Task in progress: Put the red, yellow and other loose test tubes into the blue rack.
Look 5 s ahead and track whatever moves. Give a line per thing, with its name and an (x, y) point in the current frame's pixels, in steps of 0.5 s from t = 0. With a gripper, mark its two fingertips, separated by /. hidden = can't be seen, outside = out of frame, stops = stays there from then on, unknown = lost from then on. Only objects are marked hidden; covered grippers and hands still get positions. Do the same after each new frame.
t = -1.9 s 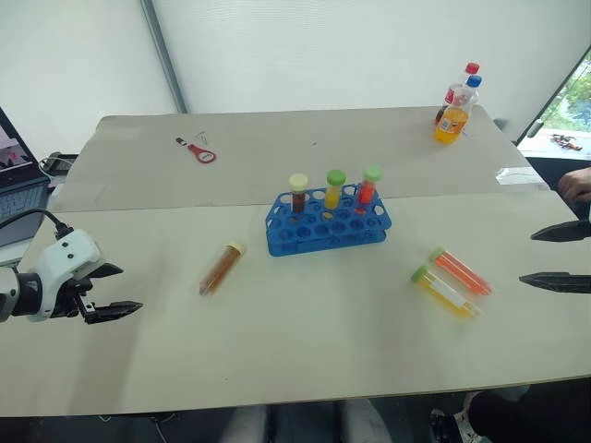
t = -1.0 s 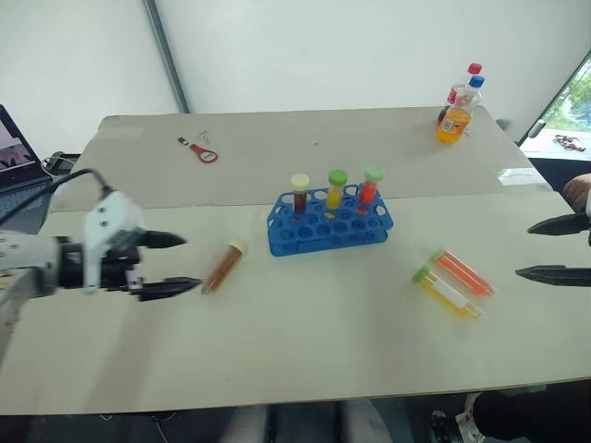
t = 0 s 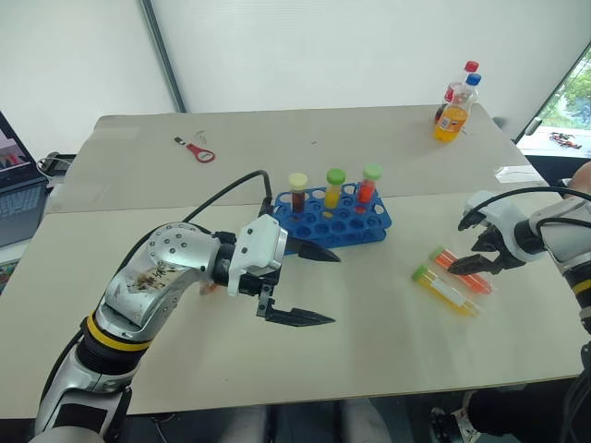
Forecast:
red test tube with green cap: (461, 271) (468, 269) (435, 228) (399, 185) (386, 191) (373, 197) (374, 207) (376, 211) stops
yellow test tube with green cap: (446, 292) (446, 292) (446, 292) (446, 292) (446, 292) (446, 292) (446, 292) (446, 292) (447, 292) (447, 290) (421, 264)
left gripper: (342, 260)/(336, 320) (342, 258)/(338, 317) (324, 239)/(328, 290) (306, 219)/(319, 263) (306, 220)/(319, 263) (306, 221)/(320, 264) (313, 240)/(320, 286) (322, 272)/(316, 324) (329, 289)/(317, 345) (325, 284)/(319, 338) (304, 262)/(306, 313)
right gripper: (458, 229)/(447, 270) (447, 229)/(445, 266) (426, 199)/(415, 222) (405, 167)/(384, 174) (394, 175)/(372, 181) (384, 183)/(361, 187) (401, 211)/(374, 220) (427, 250)/(407, 268) (438, 269)/(425, 294) (429, 269)/(424, 292) (415, 249)/(398, 263)

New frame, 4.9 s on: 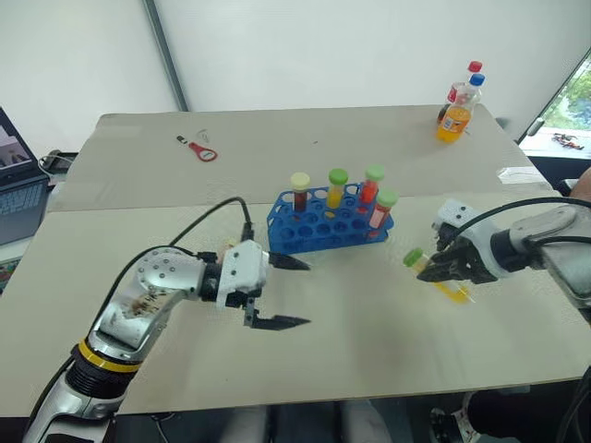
yellow test tube with green cap: (439, 276) (348, 214) (341, 205) (334, 199) (331, 199) (334, 200) (332, 206) (332, 216) (334, 218) (339, 218) (343, 218)
left gripper: (311, 269)/(311, 321) (275, 234)/(287, 278) (282, 228)/(295, 272) (283, 226)/(298, 268) (281, 226)/(299, 264) (282, 223)/(302, 260) (283, 221)/(302, 259) (280, 221)/(300, 259) (222, 234)/(238, 269) (209, 241)/(227, 274) (220, 245)/(234, 268)
right gripper: (431, 261)/(416, 277) (351, 199)/(326, 209) (347, 191)/(325, 196) (343, 186)/(322, 189) (341, 186)/(320, 189) (344, 187)/(324, 189) (342, 194)/(321, 196) (350, 200)/(316, 209) (336, 228)/(313, 261) (322, 248)/(308, 293) (333, 256)/(317, 298)

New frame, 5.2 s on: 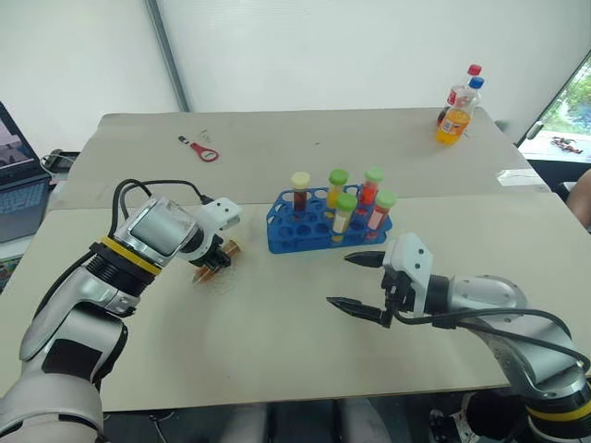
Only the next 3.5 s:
brown test tube with cream cap: (217, 261) (229, 240) (265, 209) (312, 201) (316, 206) (318, 203) (312, 216) (308, 224)
left gripper: (220, 246)/(230, 264) (230, 229)/(241, 242) (265, 200)/(279, 212) (310, 191)/(328, 200) (313, 197)/(330, 207) (315, 193)/(331, 202) (303, 202)/(330, 215) (295, 202)/(325, 226)
right gripper: (344, 258)/(326, 298) (361, 248)/(341, 288) (372, 241)/(348, 280) (381, 240)/(350, 275) (389, 238)/(356, 272) (392, 240)/(358, 273) (394, 239)/(359, 271) (396, 236)/(362, 268)

